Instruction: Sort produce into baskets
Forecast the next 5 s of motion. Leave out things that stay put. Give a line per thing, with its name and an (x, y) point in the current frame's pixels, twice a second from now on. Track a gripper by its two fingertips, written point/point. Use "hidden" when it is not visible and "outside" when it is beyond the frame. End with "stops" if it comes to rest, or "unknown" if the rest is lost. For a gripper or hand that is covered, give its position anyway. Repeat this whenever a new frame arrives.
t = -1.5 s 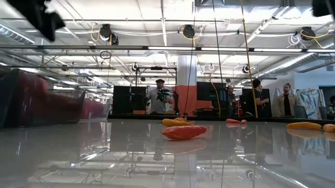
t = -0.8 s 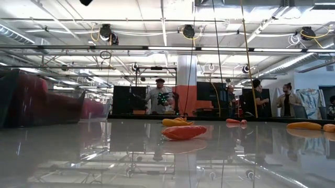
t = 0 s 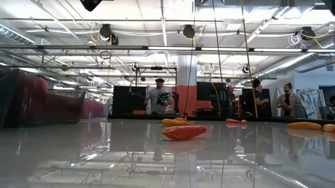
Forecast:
red bell pepper: hidden hidden hidden (256, 42) (125, 48) (74, 62) (60, 74) (62, 83) (66, 84) stops
robot's left gripper: outside outside (109, 1)/outside (69, 32)/(63, 22) (59, 35)/(56, 26) (58, 27)/(54, 15) (59, 28)/(57, 16) (59, 28)/(57, 17) (57, 31)/(56, 20) (67, 36)/(64, 25) (116, 39)/(111, 26)
robot's right gripper: outside outside outside (225, 30)/(237, 53) (109, 39)/(123, 60) (62, 43)/(78, 60) (48, 63)/(65, 77) (45, 66)/(66, 82) (58, 60)/(77, 76) (112, 42)/(126, 60) (175, 38)/(181, 55)

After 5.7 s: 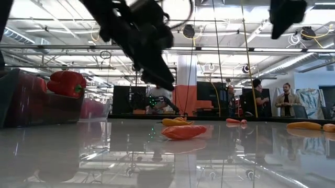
yellow chili pepper: (174, 123) (174, 123) (174, 121) (172, 116) (129, 25) hidden hidden hidden hidden hidden hidden
red chili pepper: (233, 121) (233, 121) (233, 121) (233, 121) (233, 121) (233, 121) (233, 121) (233, 121) (233, 121) (233, 121) (226, 114)
robot's left gripper: (173, 90)/(173, 83) (172, 118)/(173, 117) (169, 127)/(170, 128) (167, 117)/(167, 117) (129, 29)/(129, 25) outside outside outside outside outside outside
robot's right gripper: (273, 11)/(275, 39) (298, 36)/(297, 42) (282, 34)/(282, 34) (282, 34)/(282, 34) (252, 20)/(252, 20) (219, 45)/(219, 45) (219, 92)/(220, 92) (226, 113)/(233, 113) (226, 125)/(234, 124) (227, 125)/(231, 124) (228, 120)/(228, 120)

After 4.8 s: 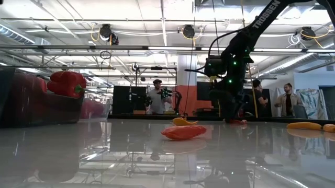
red chili pepper: (232, 121) (216, 104) (183, 77) (118, 37) hidden hidden hidden hidden hidden hidden hidden
robot's left gripper: outside (75, 35)/(76, 20) (108, 52)/(109, 45) (104, 52)/(101, 46) (99, 43)/(96, 36) (100, 42)/(97, 35) (100, 42)/(96, 34) (108, 43)/(105, 37) (142, 68)/(142, 66) (172, 101)/(173, 100) (176, 113)/(176, 114)
robot's right gripper: (229, 124)/(230, 124) (217, 109)/(218, 109) (177, 76)/(178, 77) (119, 29)/(120, 31) outside outside outside (40, 15)/(53, 31) outside/(166, 9) (218, 12)/(217, 21) (238, 19)/(237, 28)

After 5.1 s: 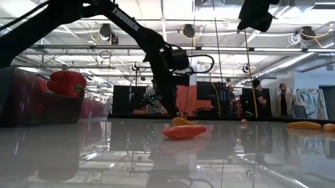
thin red chili pepper: hidden hidden hidden hidden hidden (174, 119) (159, 91) (133, 43) hidden hidden hidden
robot's left gripper: (176, 115)/(175, 116) (174, 114)/(170, 118) (177, 115)/(171, 120) (177, 116)/(173, 118) (179, 117)/(175, 120) (179, 118)/(177, 119) (180, 112)/(180, 112) (145, 48)/(145, 48) outside outside outside
robot's right gripper: (238, 19)/(238, 29) (230, 12)/(230, 22) (226, 8)/(226, 19) (226, 5)/(226, 17) (227, 4)/(227, 16) outside/(230, 12) outside/(230, 12) outside/(227, 8) outside/(252, 12) (307, 54)/(309, 58) (305, 105)/(304, 106)

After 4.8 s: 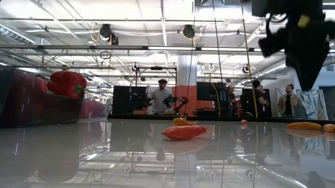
orange pepper: (304, 126) (304, 126) (304, 126) (304, 126) (303, 126) (303, 124) (256, 86) (158, 32) hidden hidden hidden
robot's left gripper: outside outside outside outside outside outside outside outside (93, 25)/(87, 18) (93, 35)/(88, 30) (92, 35)/(87, 29)
robot's right gripper: (308, 90)/(306, 92) (298, 108)/(297, 109) (296, 115)/(295, 115) (294, 124)/(294, 124) (296, 131)/(297, 130) (299, 131)/(300, 131) (253, 99)/(253, 99) (162, 34)/(162, 34) (25, 0)/(25, 0) outside outside

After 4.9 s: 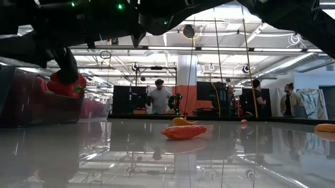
yellow chili pepper: (183, 122) (183, 122) (183, 122) (183, 122) (183, 122) (183, 122) (182, 122) (170, 84) hidden hidden hidden
robot's left gripper: (92, 35)/(87, 30) (92, 35)/(87, 29) (112, 20)/(109, 13) (157, 35)/(155, 26) (185, 91)/(186, 88) (184, 115)/(185, 114) (179, 126)/(179, 126) (174, 97)/(174, 96) outside outside outside
robot's right gripper: outside outside (165, 16)/(166, 23) outside outside outside outside outside outside/(333, 42) (328, 31)/(320, 39) (326, 32)/(317, 39)

